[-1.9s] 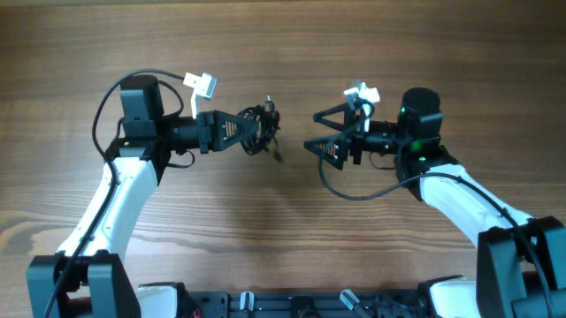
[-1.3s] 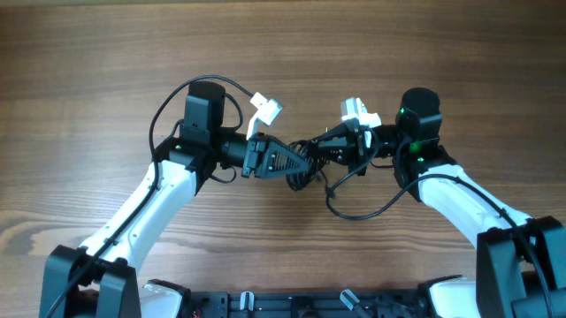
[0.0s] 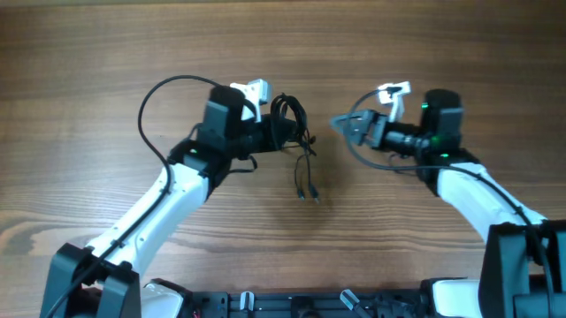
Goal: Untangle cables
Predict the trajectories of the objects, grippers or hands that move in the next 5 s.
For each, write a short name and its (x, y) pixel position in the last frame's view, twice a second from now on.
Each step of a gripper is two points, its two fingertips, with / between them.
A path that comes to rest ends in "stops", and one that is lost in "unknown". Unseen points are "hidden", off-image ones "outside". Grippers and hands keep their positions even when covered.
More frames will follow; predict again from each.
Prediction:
short black USB cable: (294, 137) (270, 122) (247, 125) (263, 125) (272, 128) (276, 136) (286, 160) (301, 179) (293, 174) (278, 148) (272, 151)
coiled black cable: (291, 125) (267, 110) (241, 110) (259, 114) (269, 120) (274, 131) (282, 153) (295, 170) (289, 164) (280, 135) (278, 138)
thin black cable: (298, 139) (272, 119) (248, 120) (264, 122) (273, 128) (278, 138) (289, 162) (301, 180) (293, 173) (281, 145) (277, 152)
robot's left gripper: (293, 126)/(293, 126) (269, 119)/(269, 119) (242, 120)/(242, 120) (270, 127)/(270, 128) (275, 134)/(275, 134) (277, 141)/(277, 141) (265, 154)/(265, 154) (297, 188)/(297, 189) (285, 164)/(286, 176) (252, 129)/(267, 144) (262, 131)/(271, 131)
robot's right gripper: (334, 121)/(348, 125) (322, 128)/(337, 124) (290, 174)/(315, 147) (268, 143)/(307, 123) (285, 136)/(325, 121) (300, 132)/(332, 117) (303, 167)/(319, 133) (304, 164)/(310, 141) (305, 151)/(305, 150) (300, 130)/(301, 130) (289, 138)/(289, 138)

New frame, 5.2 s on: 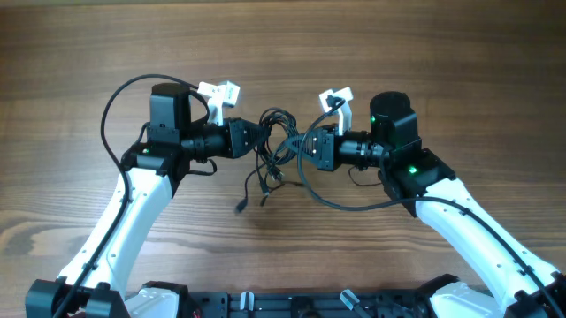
short black USB cable: (270, 152) (264, 153) (257, 155) (251, 143) (249, 135) (269, 138) (267, 136) (273, 136) (281, 129) (269, 124) (277, 137)
coiled black cable: (277, 140) (270, 142) (262, 146) (256, 132) (252, 122) (264, 124) (258, 123) (267, 125) (282, 129) (268, 124) (277, 141)
thin black cable: (275, 155) (267, 155) (260, 156) (254, 144) (252, 136) (263, 138) (263, 134) (272, 146) (279, 138) (268, 128) (279, 143)
robot's left gripper: (266, 131)/(267, 131) (260, 140)/(260, 140) (252, 138)/(252, 138) (244, 129)/(244, 129) (234, 122)/(234, 122) (249, 125)/(250, 125) (245, 124)/(245, 124) (248, 122)/(248, 122) (286, 142)/(286, 142) (259, 131)/(259, 131) (267, 144)/(268, 150)
robot's right gripper: (287, 142)/(288, 142) (298, 133)/(321, 122) (276, 160)/(291, 147) (267, 151)/(280, 140) (257, 154)/(276, 145) (278, 156)/(288, 154) (290, 147)/(290, 147) (285, 150)/(285, 150) (286, 121)/(288, 120) (295, 141)/(315, 128) (286, 145)/(286, 143)

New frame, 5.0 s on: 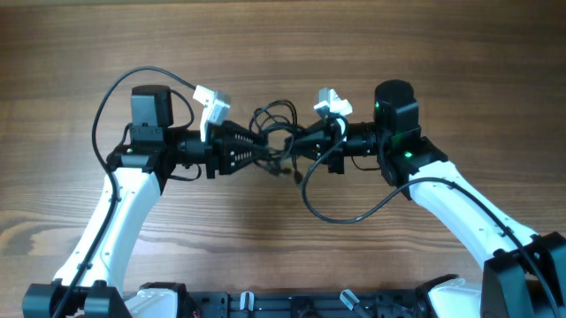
short black USB cable: (277, 137) (286, 159) (277, 150) (268, 141) (267, 147) (254, 145) (242, 140) (255, 144) (251, 138) (268, 153) (270, 158)
coiled black cable: (277, 141) (286, 163) (277, 152) (267, 141) (268, 150) (257, 150) (247, 144) (266, 144) (277, 127) (285, 133) (292, 130)
thin black cable: (279, 143) (290, 166) (282, 156) (274, 146) (273, 154) (261, 153) (249, 148) (264, 149) (267, 135) (277, 151) (274, 160)
robot's left gripper: (267, 144)/(268, 150) (257, 121)/(267, 146) (265, 147)/(269, 153) (250, 131)/(250, 131) (273, 141)/(273, 141) (202, 107)/(202, 107) (234, 118)/(235, 118) (235, 130)/(235, 130) (197, 144)/(226, 138) (252, 136)/(285, 163) (277, 158)/(277, 158)
robot's right gripper: (286, 145)/(286, 143) (296, 162)/(296, 160) (296, 163)/(296, 161) (291, 144)/(307, 144) (280, 134)/(288, 150) (304, 136)/(310, 142) (242, 137)/(250, 145) (273, 130)/(273, 131) (288, 122)/(288, 122) (289, 135)/(289, 135) (290, 137)/(290, 137)

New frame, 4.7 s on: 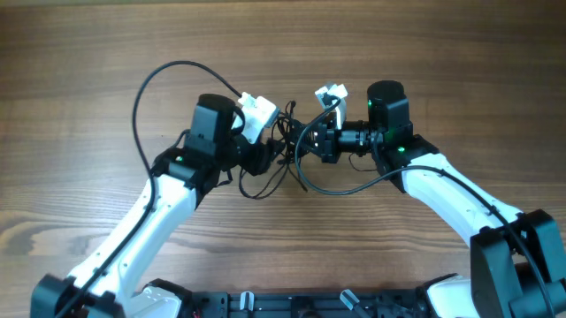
short black USB cable: (275, 159) (267, 158) (258, 157) (257, 161) (257, 164) (245, 154) (249, 156) (259, 161) stops
coiled black cable: (288, 135) (294, 126) (301, 117) (294, 122) (287, 128) (278, 130) (281, 130) (287, 135) (287, 140) stops
thin black cable: (281, 158) (269, 161) (256, 164) (256, 168) (256, 171) (242, 163) (246, 161) (257, 164) (255, 165) (252, 167) (255, 174)
robot's left gripper: (265, 133)/(283, 146) (244, 130)/(244, 130) (176, 133)/(217, 121) (247, 135)/(269, 146) (278, 147)/(280, 148) (206, 122)/(206, 122) (207, 132)/(234, 131) (256, 136)/(275, 145) (237, 121)/(255, 129) (244, 139)/(261, 149) (264, 148)/(278, 159)
robot's right gripper: (289, 136)/(290, 135) (303, 139)/(304, 139) (298, 116)/(299, 115) (287, 123)/(287, 123) (285, 128)/(286, 128) (285, 127)/(285, 127) (285, 126)/(285, 126) (283, 138)/(283, 138) (284, 143)/(284, 143) stops

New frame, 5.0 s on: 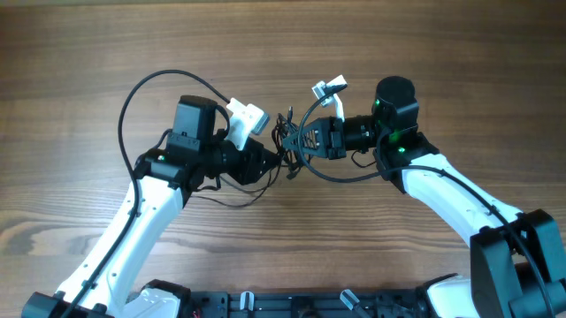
short black USB cable: (259, 162) (258, 162) (260, 157) (262, 162) (266, 169) (265, 179) (241, 161) (239, 150) (248, 138) (264, 155) (253, 150)
coiled black cable: (288, 141) (288, 142) (285, 127) (285, 141) (284, 158) (282, 170) (249, 145) (242, 131) (242, 120) (268, 135) (244, 131)
thin black cable: (255, 174) (253, 179) (243, 181) (248, 187) (254, 194) (259, 204) (253, 197) (255, 192) (308, 157) (314, 180) (317, 172)
robot's left gripper: (264, 148)/(278, 159) (264, 150)/(264, 150) (259, 153)/(259, 153) (196, 136)/(208, 137) (243, 138)/(257, 168) (269, 142)/(275, 171) (222, 125)/(222, 125) (234, 121)/(235, 120) (229, 113)/(229, 113) (265, 132)/(265, 132) (220, 134)/(220, 134)
robot's right gripper: (284, 143)/(284, 143) (284, 141)/(284, 141) (288, 119)/(288, 119) (290, 114)/(290, 114) (287, 158)/(287, 158) (279, 174)/(279, 174) (268, 137)/(283, 128) (262, 132)/(284, 130) (349, 129)/(373, 144) (284, 143)/(285, 137) (306, 128)/(309, 128)

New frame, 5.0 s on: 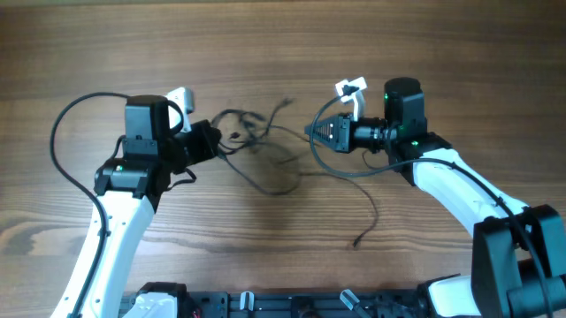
short black USB cable: (253, 150) (269, 148) (279, 148) (271, 158) (272, 156) (272, 153) (248, 147) (187, 139) (147, 133) (161, 127) (174, 120)
coiled black cable: (244, 131) (274, 119) (293, 119) (274, 151) (275, 148) (278, 141) (280, 143) (317, 140) (346, 132) (325, 129) (305, 127)
thin black cable: (317, 172) (330, 155) (332, 143) (299, 149) (298, 147) (299, 143) (308, 147) (358, 138) (392, 126) (367, 127) (342, 128)
robot's left gripper: (220, 134)/(220, 134) (251, 125)/(251, 125) (219, 137)/(231, 134) (228, 148)/(243, 142) (239, 159)/(244, 142) (243, 165)/(249, 143) (215, 122)/(215, 122) (105, 139)/(105, 139) (61, 106)/(61, 105) (48, 45)/(53, 35) (136, 129)/(170, 101)
robot's right gripper: (306, 128)/(309, 128) (261, 140)/(270, 135) (291, 135)/(291, 135) (286, 148)/(286, 148) (286, 146)/(286, 146) (287, 135)/(287, 135) (308, 161)/(309, 161) (421, 129)/(421, 129) (379, 127)/(380, 128) (346, 139)/(381, 153) (344, 134)/(379, 148)

